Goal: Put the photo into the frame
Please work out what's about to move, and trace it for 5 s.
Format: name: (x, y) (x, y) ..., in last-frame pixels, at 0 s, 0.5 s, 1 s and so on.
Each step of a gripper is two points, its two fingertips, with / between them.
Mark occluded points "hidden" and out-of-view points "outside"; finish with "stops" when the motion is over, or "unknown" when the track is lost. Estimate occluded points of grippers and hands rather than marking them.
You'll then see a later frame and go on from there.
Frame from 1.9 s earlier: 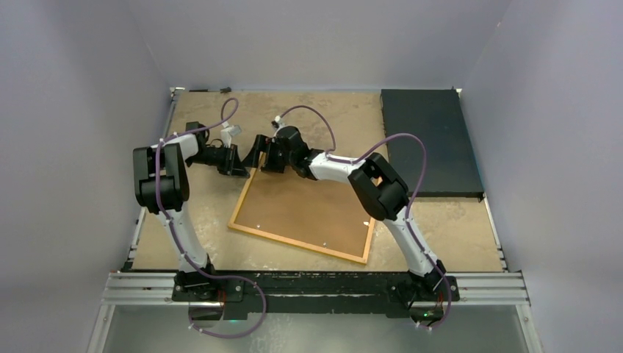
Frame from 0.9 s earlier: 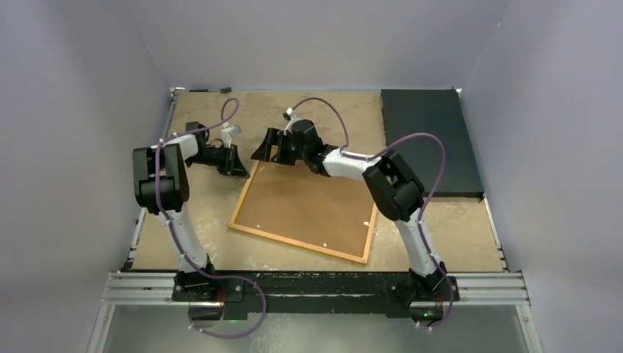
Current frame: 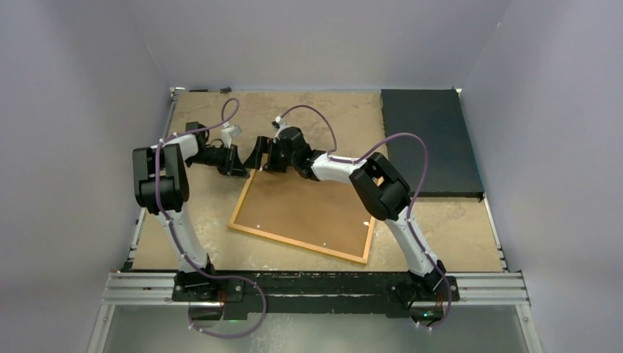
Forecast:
robot's left gripper: (249, 175)/(249, 176) (249, 175)/(249, 176) (249, 175)/(249, 176) (240, 178)/(242, 178) (217, 166)/(221, 169) (210, 168)/(217, 173) (215, 175)/(223, 184) (219, 173)/(226, 183) (221, 175)/(228, 186) (221, 175)/(229, 187) (225, 184)/(231, 199)
robot's right gripper: (244, 166)/(262, 168) (242, 165)/(260, 167) (241, 166)/(257, 167) (255, 173)/(273, 164) (289, 244)/(301, 223) (287, 253)/(291, 244) (286, 249)/(289, 243) (288, 245)/(293, 235) (290, 235)/(296, 223) (291, 243)/(296, 232) (287, 236)/(287, 236)

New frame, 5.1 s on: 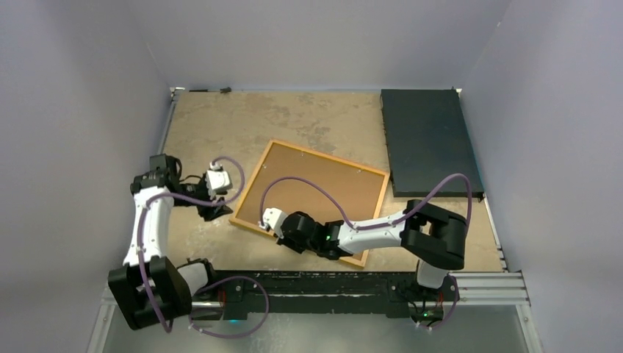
yellow wooden picture frame with photo: (313, 199) (312, 190) (305, 190) (302, 186) (299, 182) (296, 178) (295, 174) (293, 150) (322, 121) (352, 113) (318, 159)
robot's left gripper: (228, 192)/(233, 210) (233, 204)/(233, 224) (239, 198)/(237, 214) (247, 192)/(245, 198) (244, 181)/(243, 187) (242, 175)/(241, 181) (240, 164)/(241, 179) (212, 121)/(232, 150) (174, 103)/(203, 116) (186, 118)/(211, 130) (199, 148)/(218, 158)
robot's right gripper: (287, 237)/(287, 236) (280, 222)/(280, 221) (273, 220)/(273, 219) (266, 217)/(274, 202) (275, 216)/(288, 186) (285, 204)/(292, 188) (285, 194)/(288, 187) (278, 158)/(282, 151) (308, 95)/(313, 94) (366, 74)/(369, 76) (359, 146)/(362, 148)

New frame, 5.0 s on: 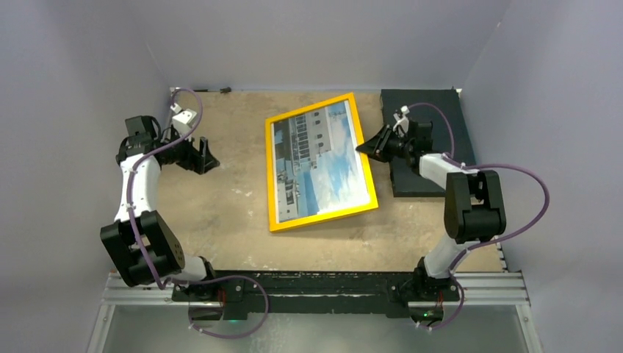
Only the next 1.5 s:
yellow wooden picture frame with photo: (315, 163) (302, 182) (300, 190) (300, 190)
robot's left gripper: (200, 153)/(219, 162) (208, 180)/(228, 188) (216, 173)/(237, 181) (218, 167)/(242, 171)
robot's right gripper: (359, 148)/(361, 151) (344, 172)/(346, 174) (354, 151)/(375, 154) (403, 161)/(430, 169)

